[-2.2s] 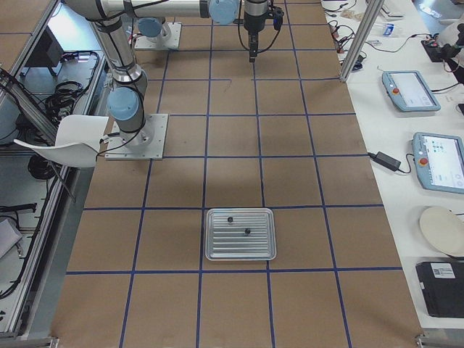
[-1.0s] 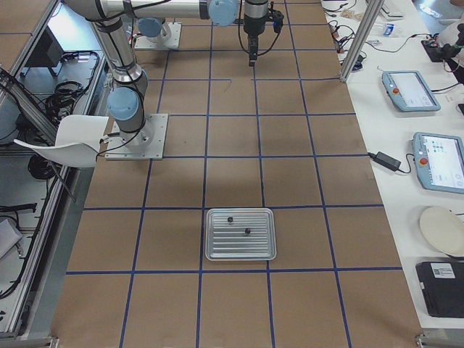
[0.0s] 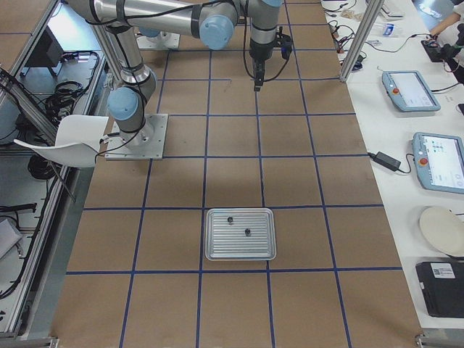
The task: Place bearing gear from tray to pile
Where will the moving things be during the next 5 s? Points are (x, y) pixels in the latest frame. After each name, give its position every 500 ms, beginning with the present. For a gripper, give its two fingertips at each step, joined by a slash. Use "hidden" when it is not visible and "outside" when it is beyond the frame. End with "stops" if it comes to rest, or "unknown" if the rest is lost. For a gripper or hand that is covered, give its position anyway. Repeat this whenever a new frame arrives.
small black bearing gear: (247, 231) (247, 231) (247, 231) (247, 231) (247, 231) hidden hidden hidden hidden hidden (262, 148)
robot's right gripper: (257, 81)/(257, 98) (254, 137)/(255, 158) (249, 189)/(252, 212) (248, 214)/(251, 236) (248, 219)/(250, 239) (247, 224)/(248, 237) (247, 226)/(248, 236) (247, 228)/(247, 234) (249, 223)/(250, 229) (255, 200)/(255, 205) (265, 141)/(265, 145)

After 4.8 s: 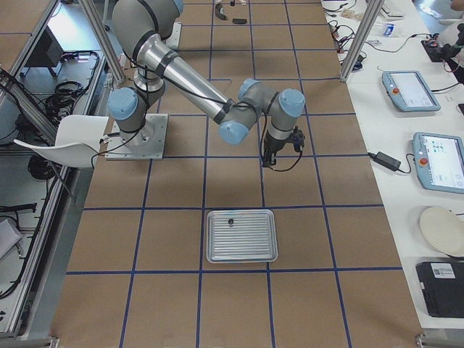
small black bearing gear: (265, 166) (257, 118) (249, 93) (242, 81) (236, 72) hidden hidden hidden (236, 72) stops
robot's left gripper: outside/(234, 6) outside/(234, 6) outside/(234, 6) outside/(233, 6) outside/(233, 6) (234, 2)/(231, 11) (235, 17)/(233, 26) (233, 37)/(230, 46) (237, 52)/(233, 61) (237, 61)/(233, 70) (238, 65)/(235, 72)
robot's right gripper: (264, 164)/(264, 168) (258, 110)/(258, 114) (246, 79)/(246, 82) (235, 66)/(235, 69) (240, 64)/(240, 71) (256, 73)/(254, 86) (257, 110)/(257, 125) (245, 154)/(247, 173) (236, 201)/(239, 222) (229, 212)/(232, 232) (228, 214)/(231, 231)

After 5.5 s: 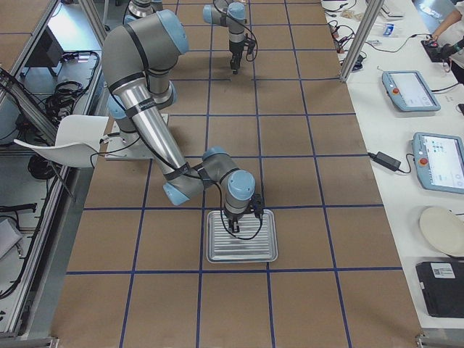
small black bearing gear: (236, 72) (241, 62) (246, 52) hidden hidden hidden hidden hidden hidden hidden hidden
small black bearing gear: hidden hidden (231, 220) (242, 172) (249, 125) (242, 81) (239, 76) (236, 72) (234, 69) stops
robot's left gripper: (239, 66)/(236, 72) (238, 68)/(237, 70) (248, 47)/(247, 50) (253, 14)/(252, 16) (246, 1)/(245, 3) (240, 6)/(239, 8) (237, 11)/(237, 12) (238, 9)/(237, 12) outside/(243, 7) outside/(253, 8) (256, 21)/(255, 32)
robot's right gripper: (230, 218)/(231, 229) (230, 220)/(231, 227) (230, 216)/(230, 222) (241, 179)/(242, 184) (250, 118)/(250, 121) (243, 79)/(242, 82) (236, 65)/(235, 68) (238, 63)/(237, 69) (260, 61)/(260, 74) (269, 49)/(269, 63) (258, 45)/(259, 59)

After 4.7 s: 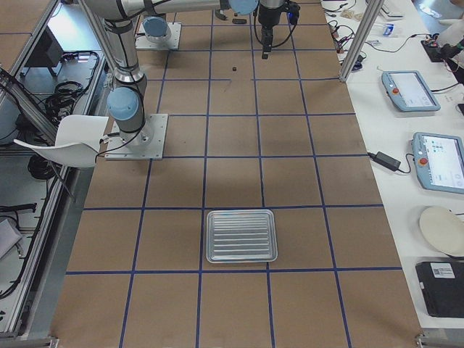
robot's left gripper: (258, 5)/(255, 14) (253, 30)/(252, 41) (242, 48)/(241, 59) (236, 55)/(235, 65) (233, 60)/(232, 70) (233, 65)/(232, 71) (234, 67)/(233, 71) (241, 61)/(241, 64) (256, 35)/(256, 37) (257, 11)/(256, 12) (246, 0)/(245, 2)
robot's right gripper: (264, 44)/(265, 58) (257, 49)/(258, 63) (253, 50)/(257, 64) stops

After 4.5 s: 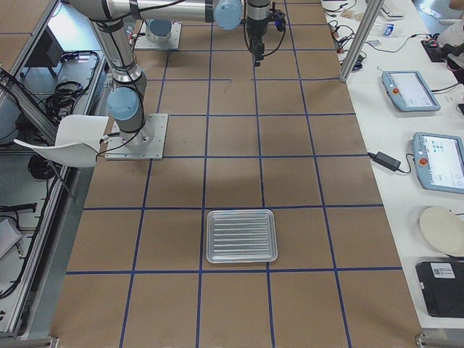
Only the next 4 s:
robot's left gripper: (256, 9)/(256, 11) (245, 0)/(244, 2) (238, 5)/(238, 6) (235, 7)/(235, 8) (235, 8)/(235, 9) (237, 1)/(236, 7) outside outside outside

